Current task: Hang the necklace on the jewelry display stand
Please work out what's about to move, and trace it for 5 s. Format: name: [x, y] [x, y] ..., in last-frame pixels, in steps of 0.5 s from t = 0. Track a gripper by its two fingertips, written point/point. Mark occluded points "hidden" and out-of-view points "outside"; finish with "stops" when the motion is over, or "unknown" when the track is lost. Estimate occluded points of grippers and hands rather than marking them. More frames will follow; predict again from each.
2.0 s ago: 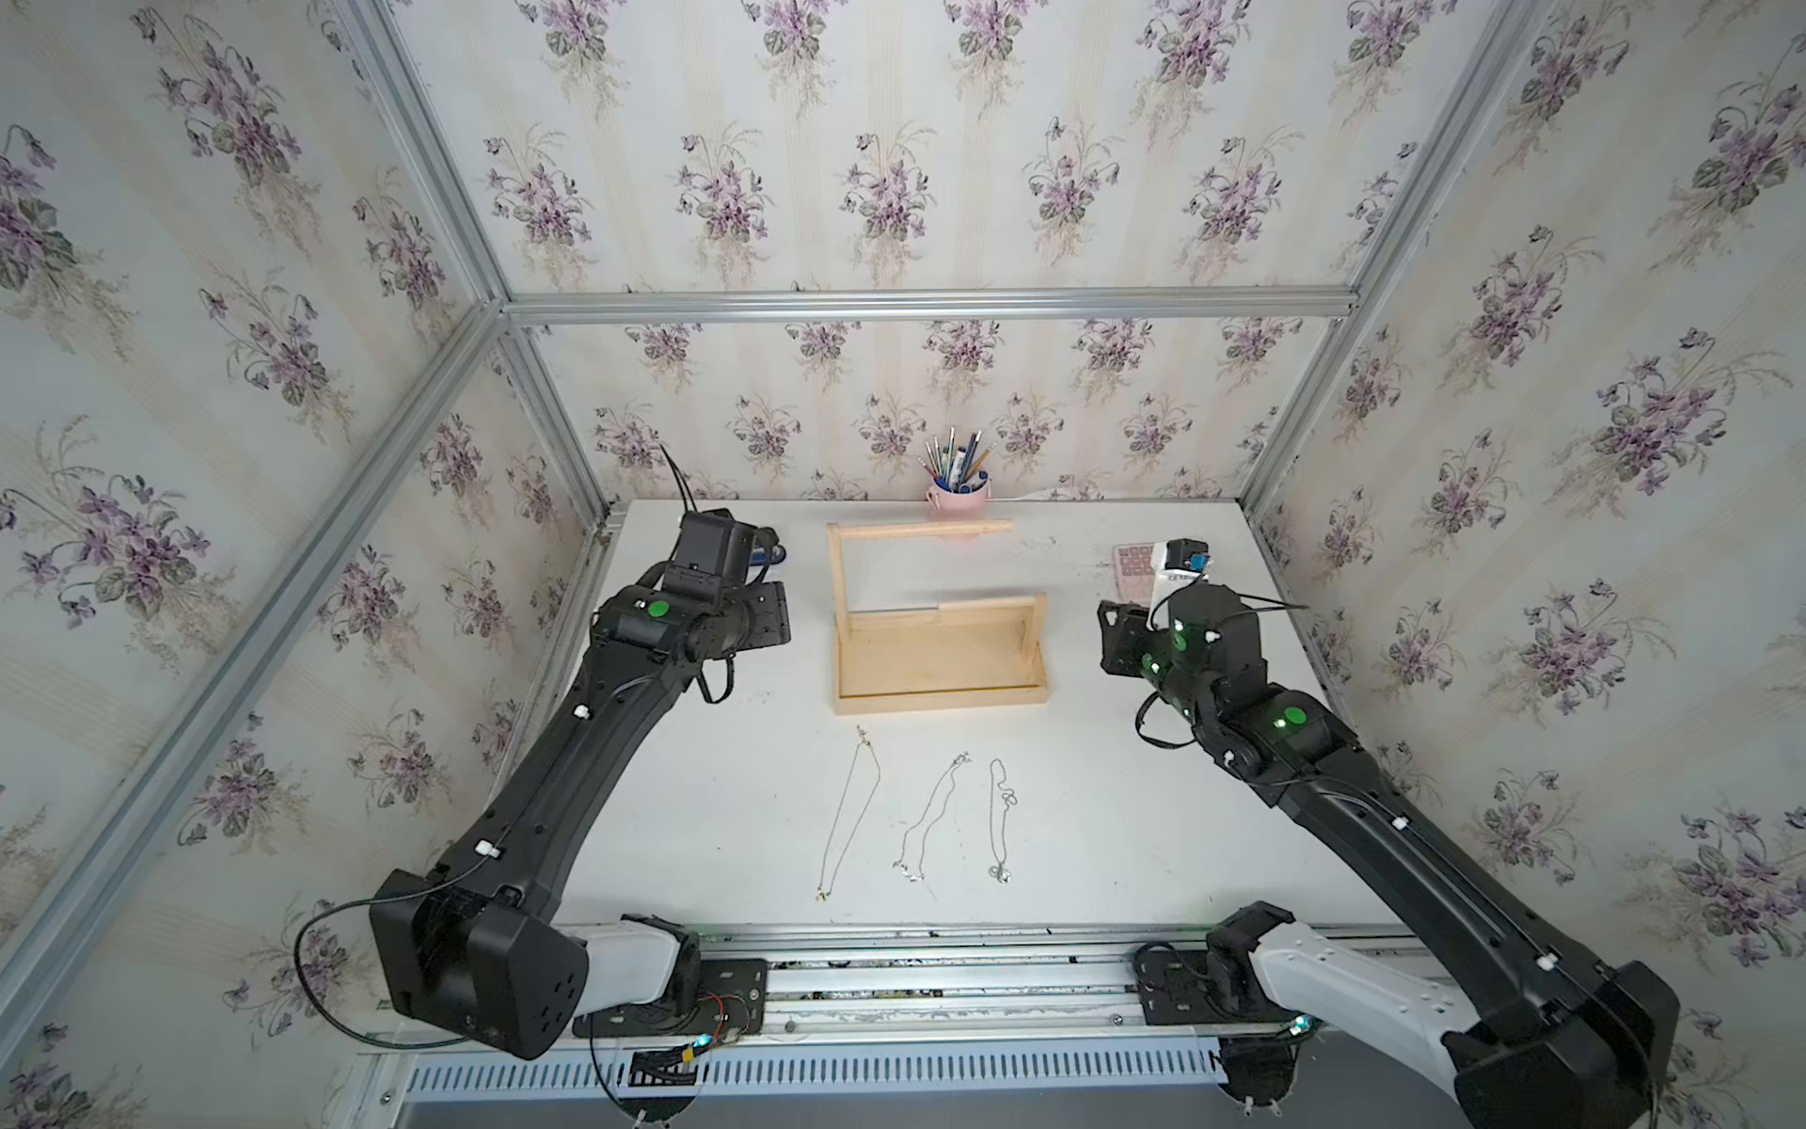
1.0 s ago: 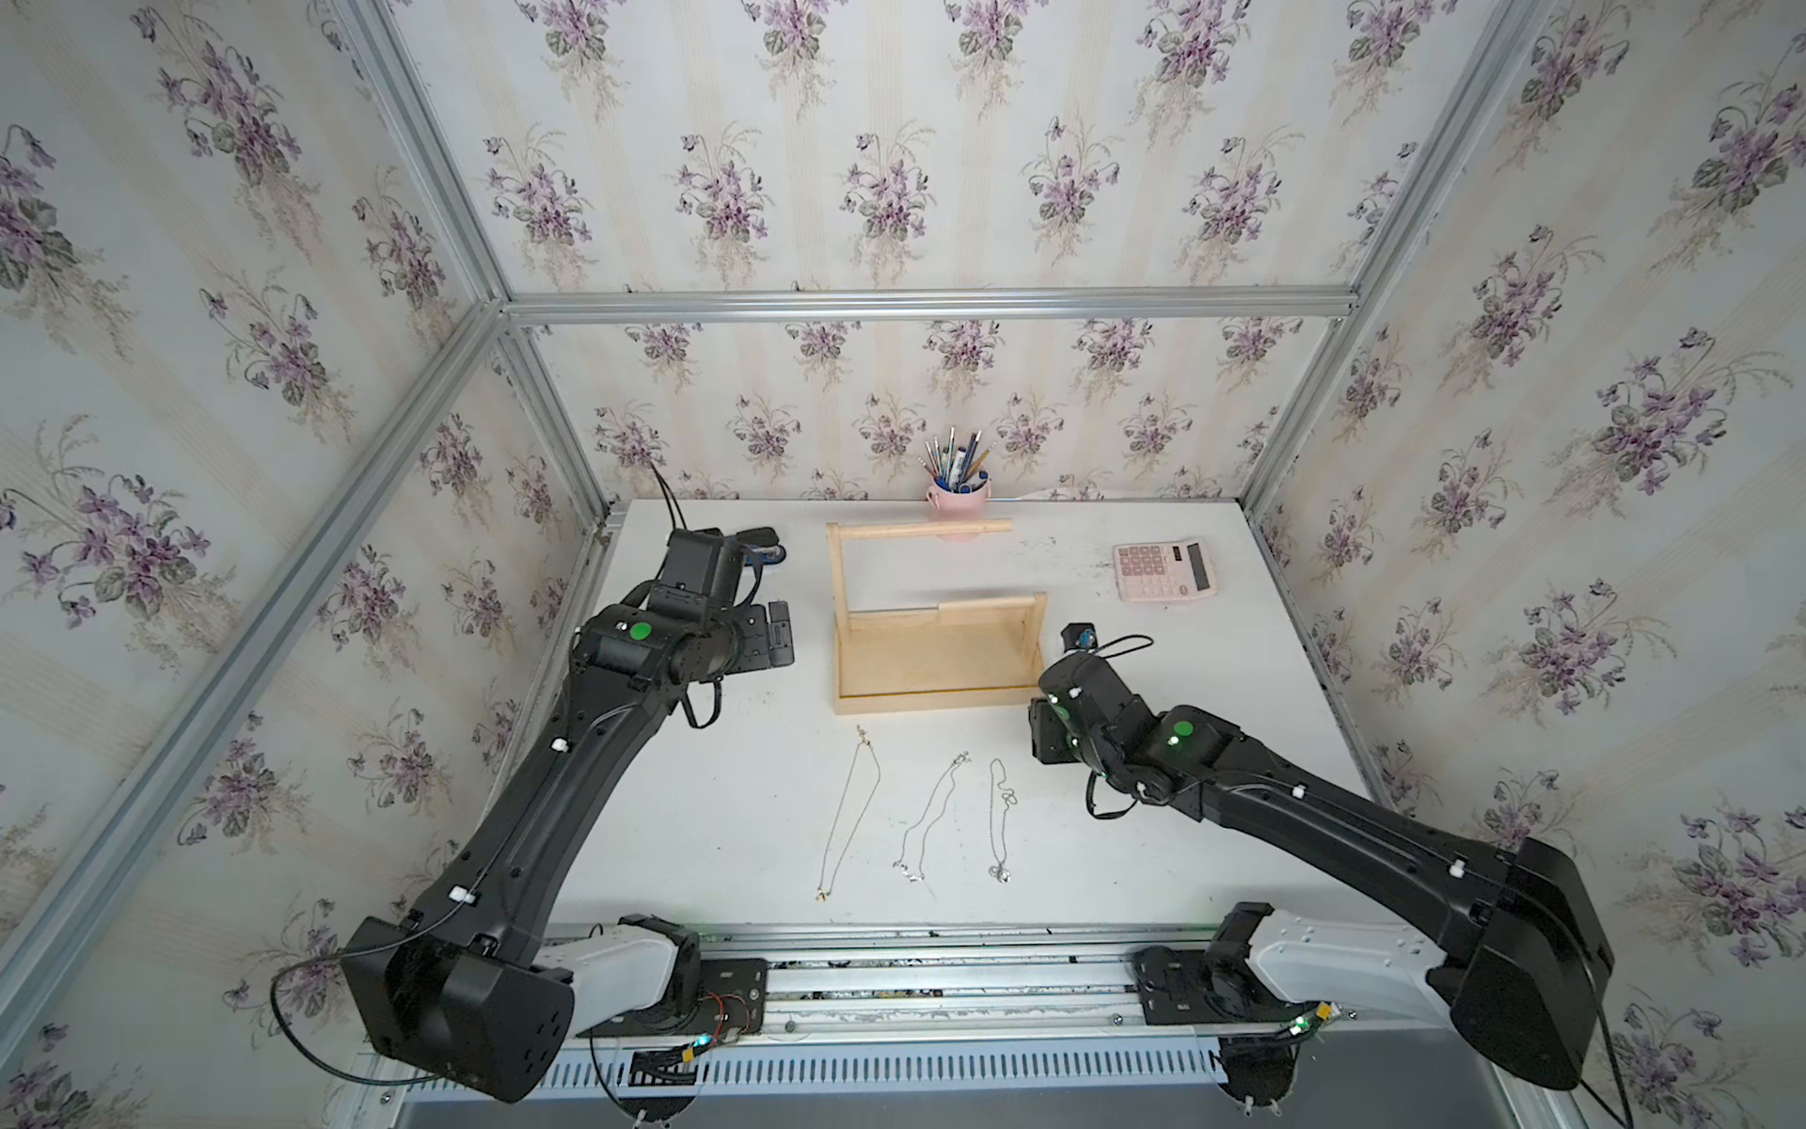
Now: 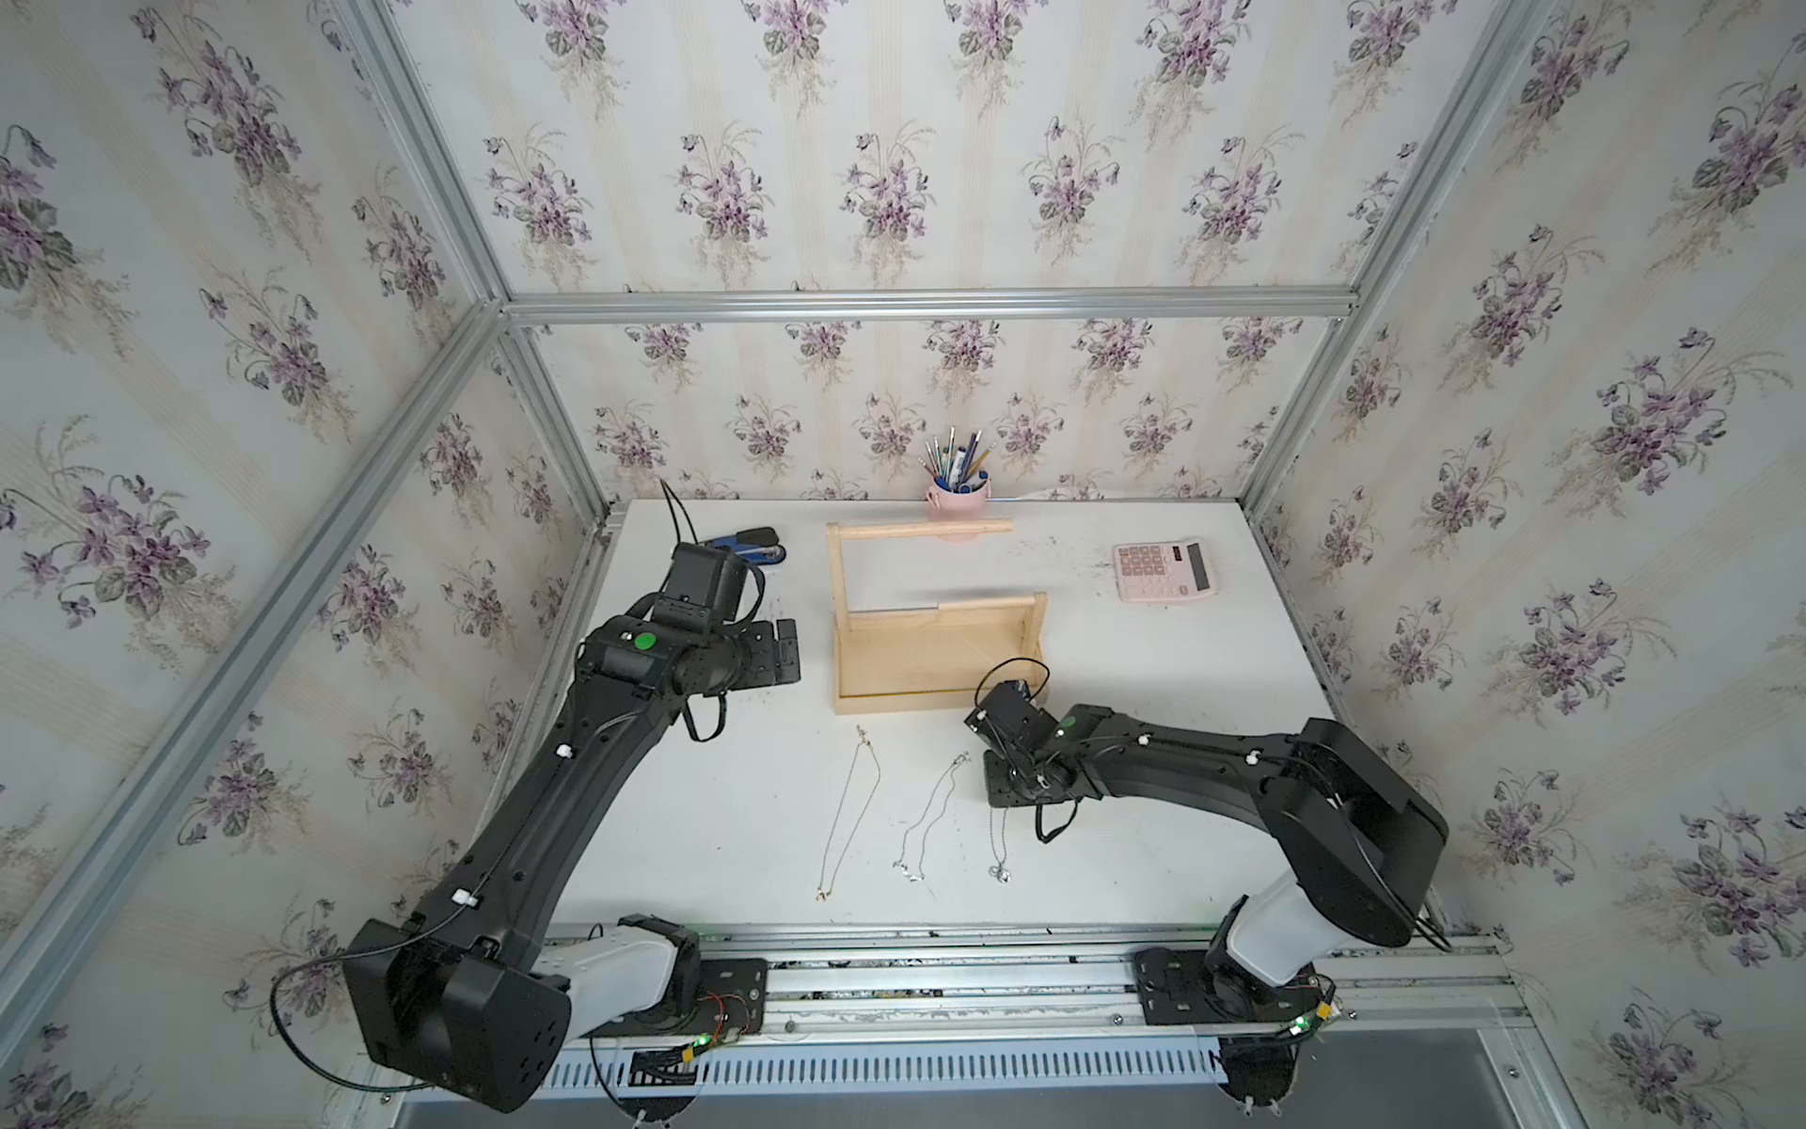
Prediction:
thin necklace with round pendant: [999, 819] [999, 819] [999, 819] [999, 819] [999, 819] [999, 819] [998, 815] [992, 796] [968, 714] [970, 744] [965, 726]
robot's left gripper: [717, 662]/[793, 653] [717, 661]/[792, 653] [717, 661]/[792, 654] [716, 662]/[792, 654] [716, 663]/[792, 655] [717, 664]/[793, 657] [728, 667]/[800, 662] [789, 663]/[850, 665] [875, 646]/[922, 667] [926, 646]/[954, 672] [960, 668]/[974, 689]
robot's right gripper: [996, 783]/[1027, 781] [999, 781]/[1022, 780] [996, 788]/[1019, 787] [1004, 800]/[1019, 799] [1005, 800]/[1010, 800] [1008, 808]/[1009, 808] [1002, 773]/[1004, 773] [991, 723]/[993, 723] [980, 675]/[982, 675] stops

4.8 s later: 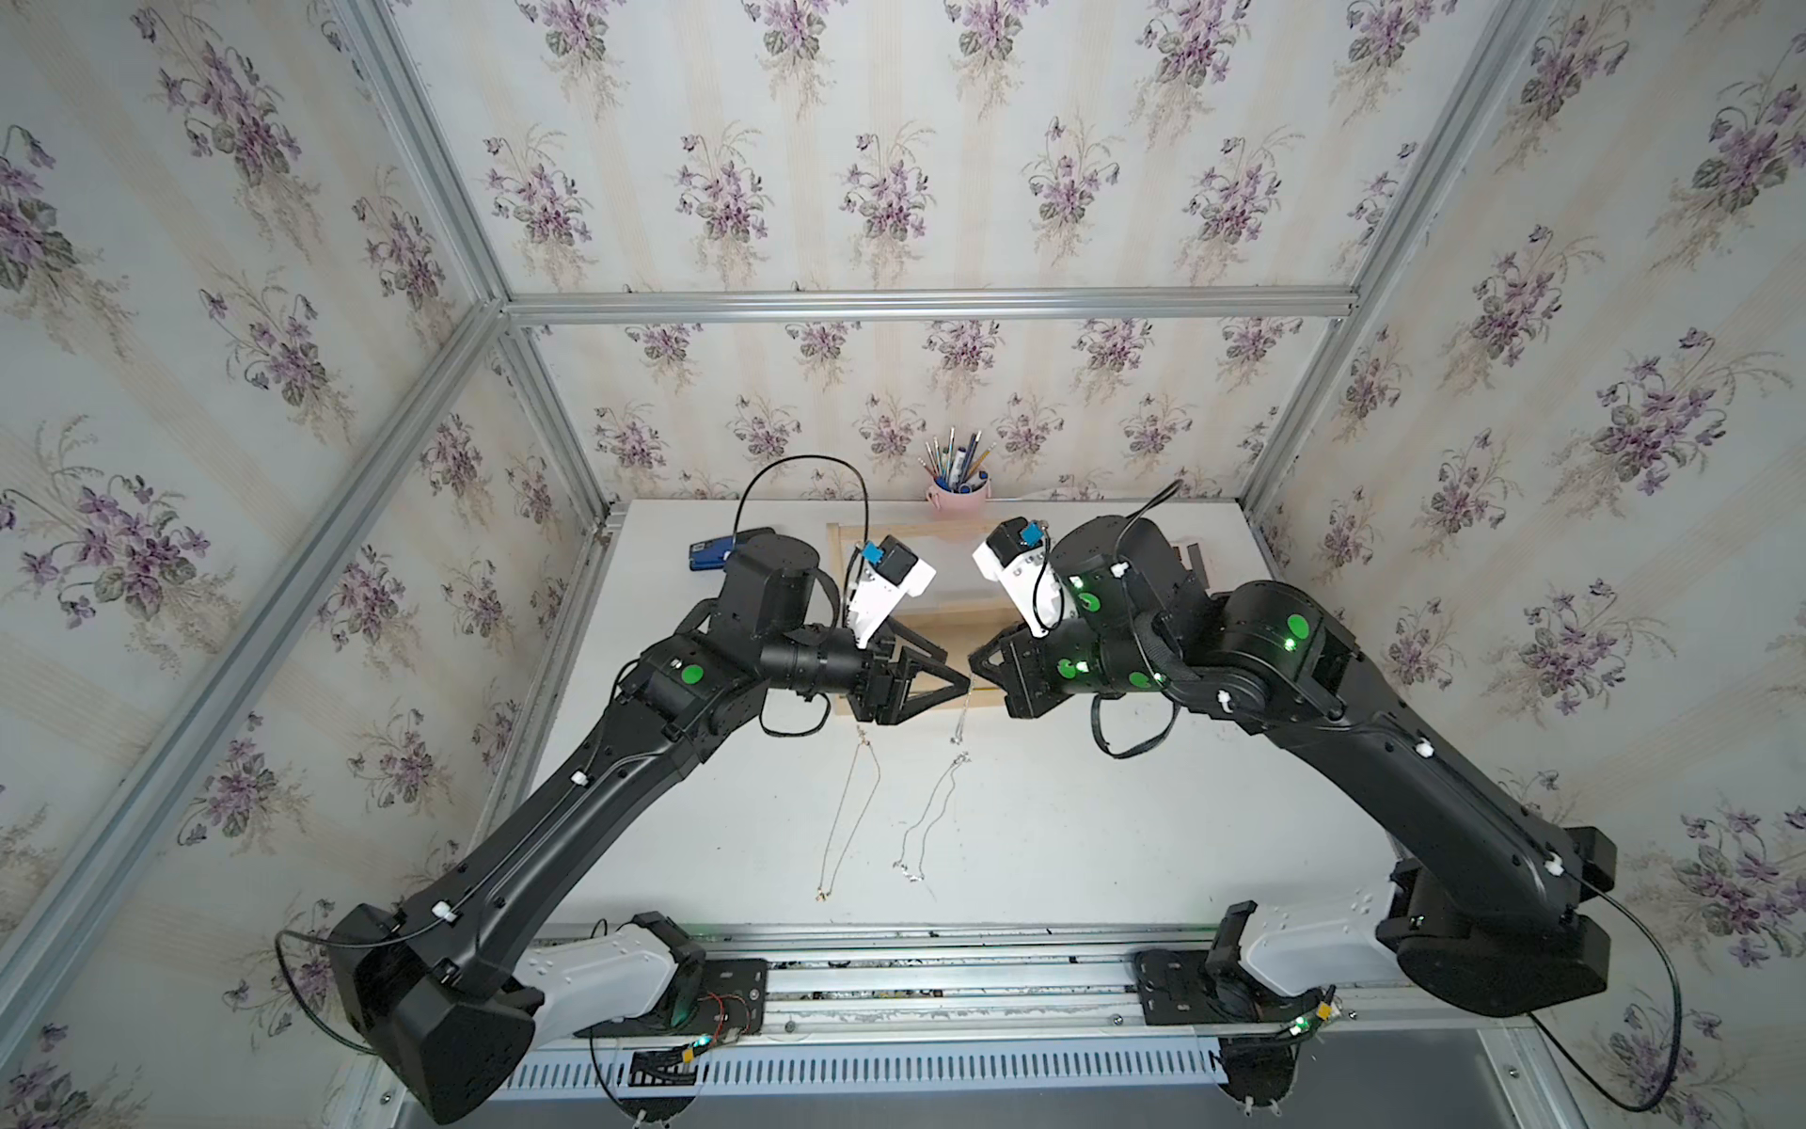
thin necklace with round pendant: [965, 711] [965, 748] [966, 747] [968, 745] [961, 732] [963, 721] [967, 717] [970, 731] stops

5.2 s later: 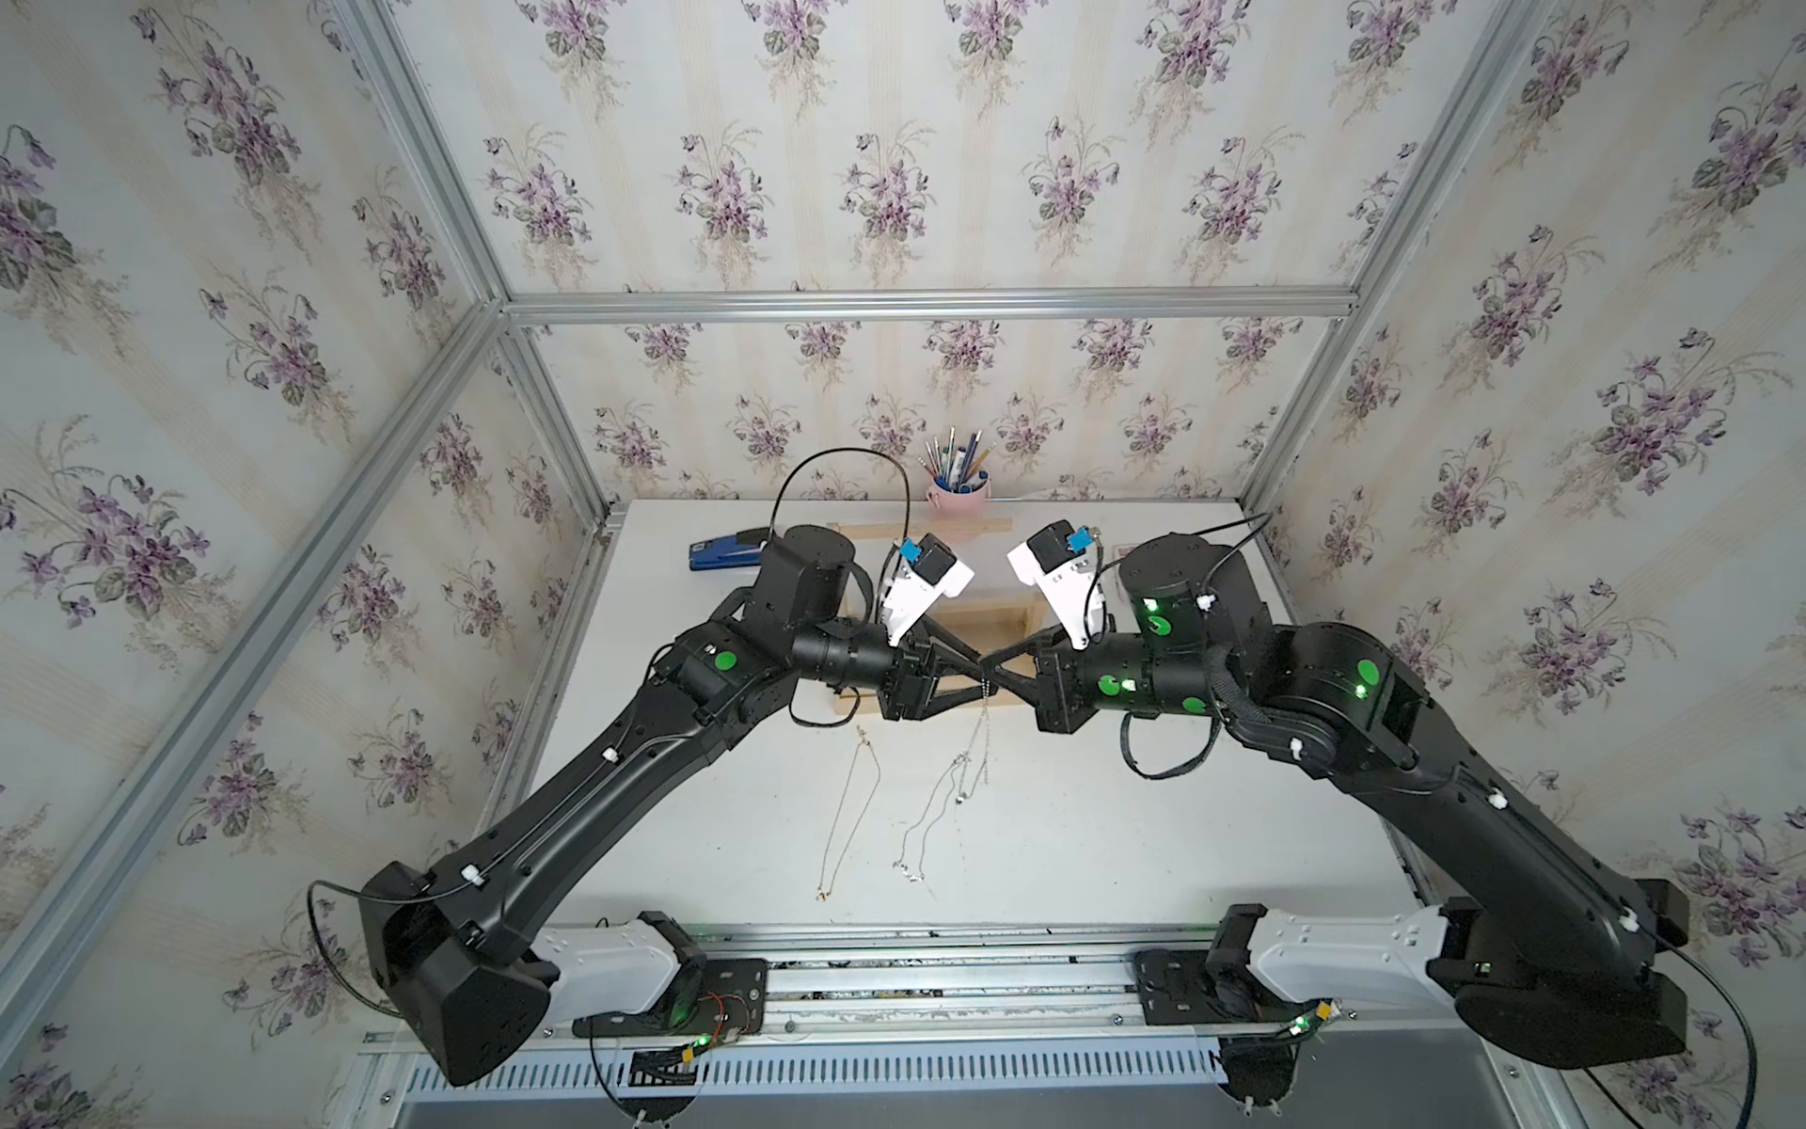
thin necklace with round pendant: [974, 739] [982, 739] [968, 717] [979, 745] [971, 721] [972, 724] [962, 714] [960, 707] [964, 702] [960, 684] [962, 701]
robot's left gripper: [984, 664]/[996, 686] [955, 653]/[980, 693] [954, 661]/[979, 701] [959, 655]/[982, 692] [966, 643]/[990, 680] [981, 649]/[999, 676] [993, 659]/[995, 663] [988, 653]/[988, 653] [987, 633]/[988, 634] stops
robot's right gripper: [983, 667]/[984, 666] [984, 663]/[985, 662] [984, 660]/[986, 659] [982, 665]/[983, 664] [980, 669]/[981, 668] [975, 661]/[976, 660] [972, 662]/[973, 662] [977, 665]/[984, 660] [989, 675]/[1021, 658] [980, 675]/[1011, 659] [968, 661]/[999, 646]

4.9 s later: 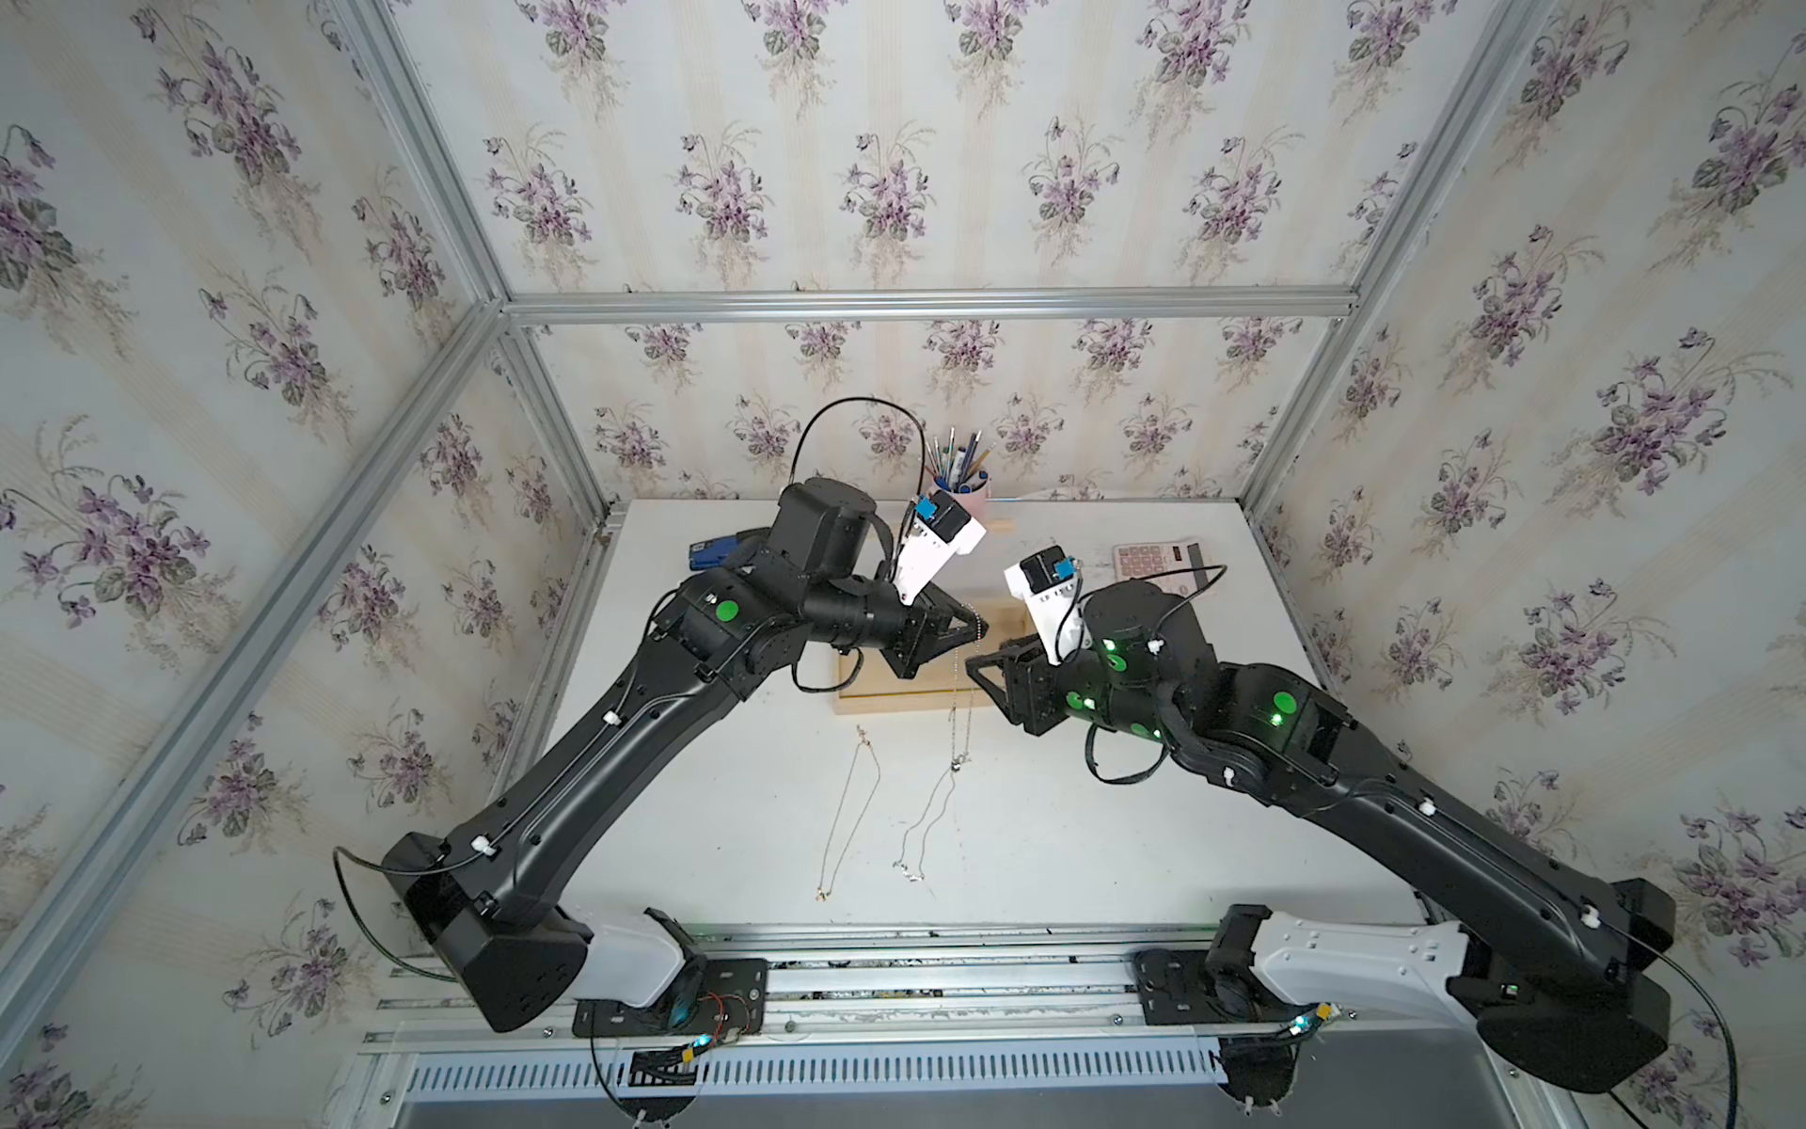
thin necklace with round pendant: [962, 708] [963, 673] [970, 648] [1008, 612] [1008, 570] [1010, 553] [993, 546] [968, 543] [917, 556] [893, 570] [872, 579]
robot's left gripper: [984, 628]/[984, 628] [986, 624]/[986, 625] [992, 607]/[992, 607] [1013, 570]/[1014, 571] [1022, 527]/[1023, 527] [1018, 500]/[1018, 501] [1006, 490]/[1007, 490] [981, 490]/[981, 490] [932, 517]/[932, 517] [890, 538]/[893, 538] [876, 550]/[879, 550]
robot's right gripper: [969, 666]/[1000, 650] [972, 640]/[986, 634] [984, 606]/[986, 605] [1024, 534]/[1026, 533] [1029, 484]/[1031, 484] [1037, 465]/[1039, 465] [1020, 453]/[1022, 453] [984, 448]/[985, 447] [923, 470]/[924, 469] [889, 488]/[890, 487] [875, 497]/[877, 495]

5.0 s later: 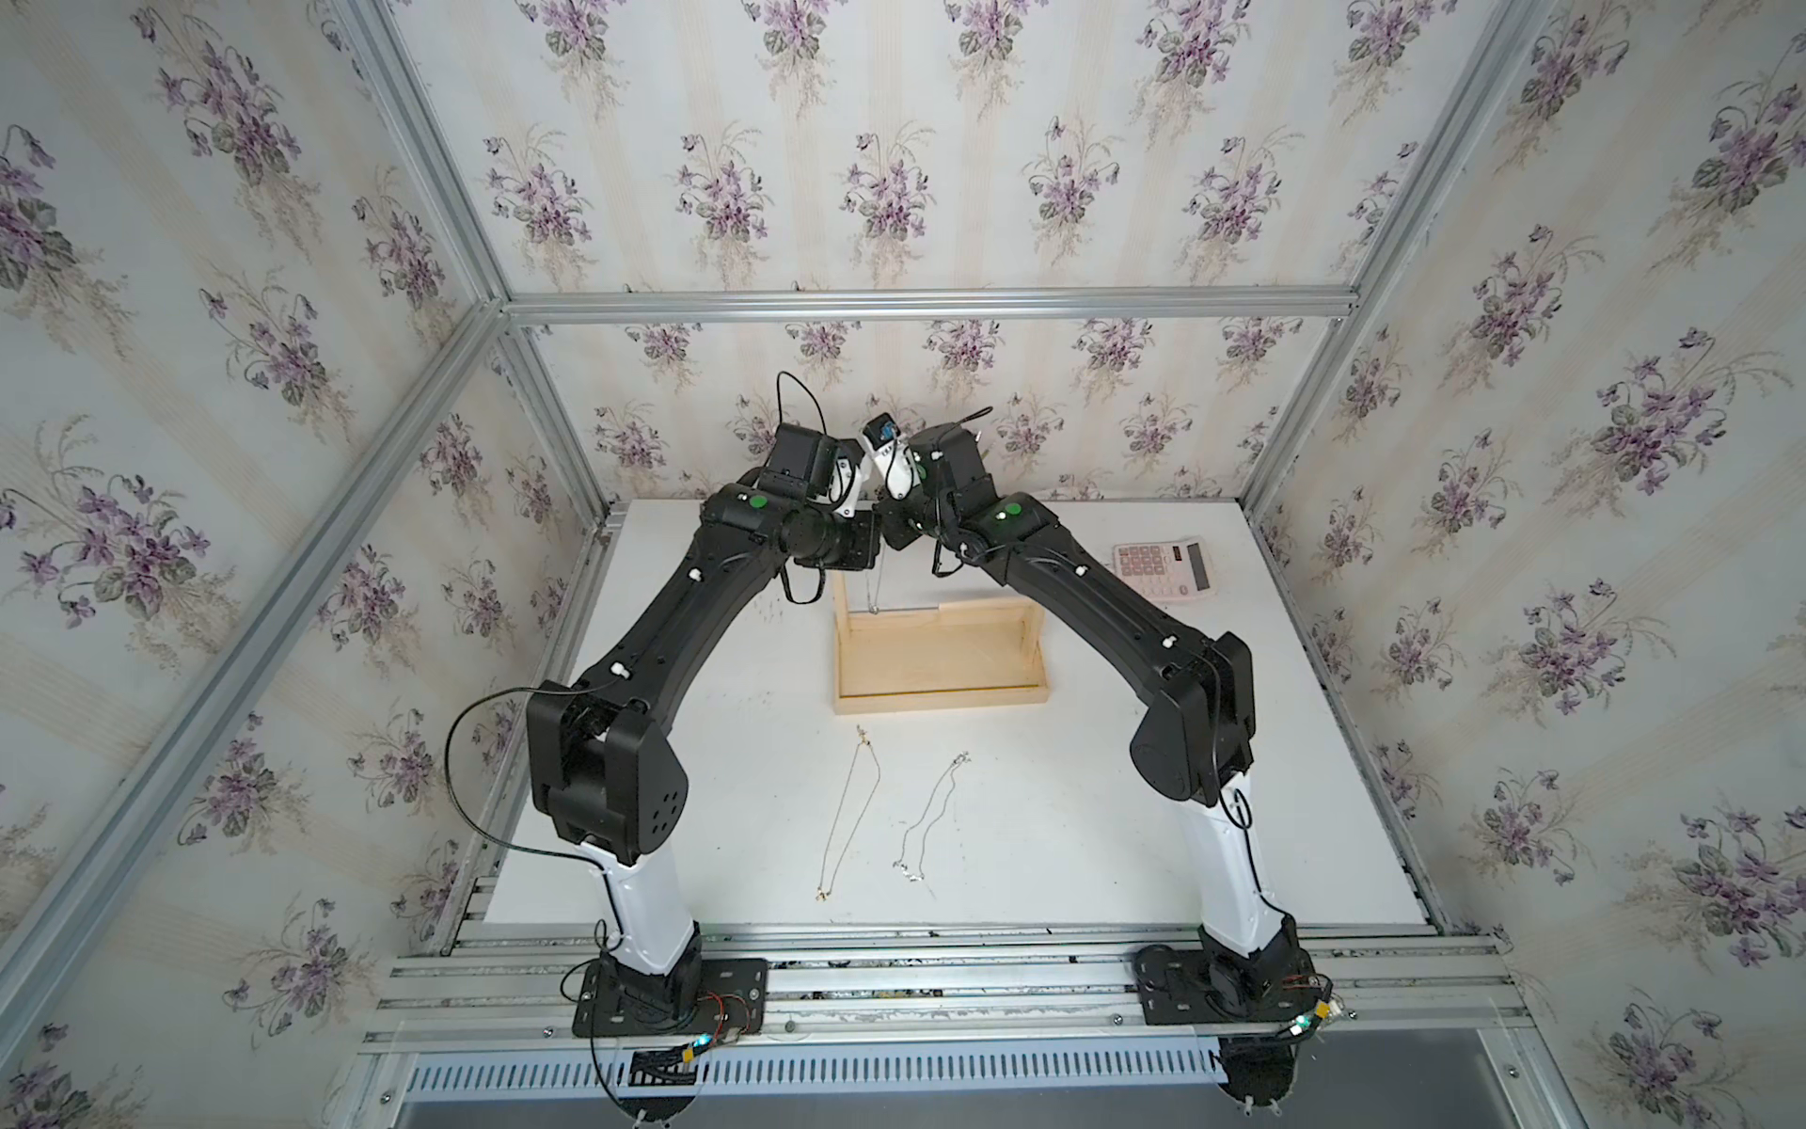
robot's left gripper: [877, 549]/[880, 549] [869, 563]/[872, 563] [864, 560]/[869, 560] [851, 560]/[879, 559] [834, 562]/[882, 558] [834, 545]/[859, 542] [833, 536]/[875, 529] [836, 523]/[883, 516] [823, 627]/[871, 629] [827, 710]/[878, 716] [809, 716]/[869, 718]
robot's right gripper: [876, 496]/[877, 495] [865, 507]/[871, 503] [857, 516]/[880, 496] [859, 523]/[889, 494] [864, 521]/[900, 483] [855, 562]/[887, 518] [867, 565]/[898, 526] [905, 526]/[946, 492] [957, 621]/[993, 602] [989, 757]/[1022, 746] [963, 772]/[1002, 761]

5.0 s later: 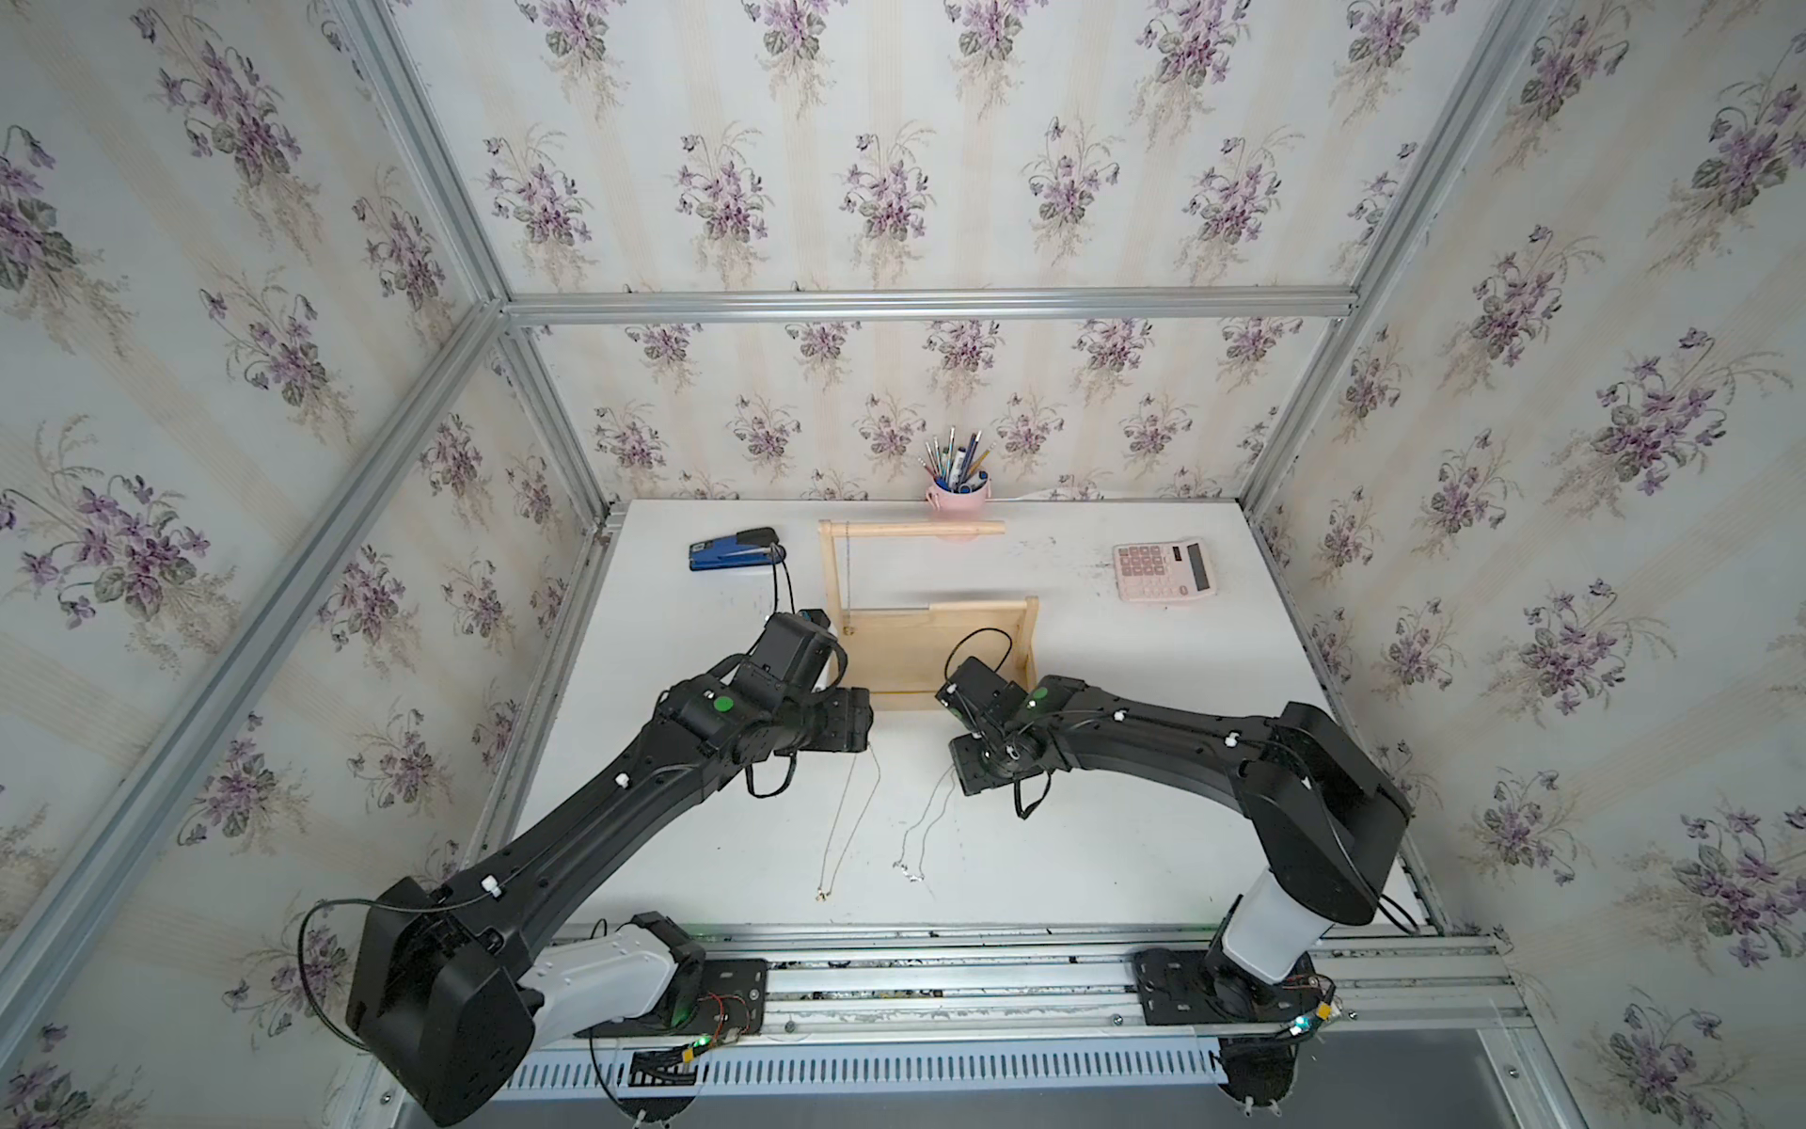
robot's right gripper: [963, 772]/[1002, 761] [954, 772]/[990, 760] [956, 770]/[987, 759] [951, 775]/[984, 764] [951, 770]/[983, 760] [956, 776]/[982, 765] [960, 781]/[988, 770] [953, 781]/[984, 769] [958, 774]/[986, 763] [954, 770]/[977, 760] [956, 769]/[962, 766]

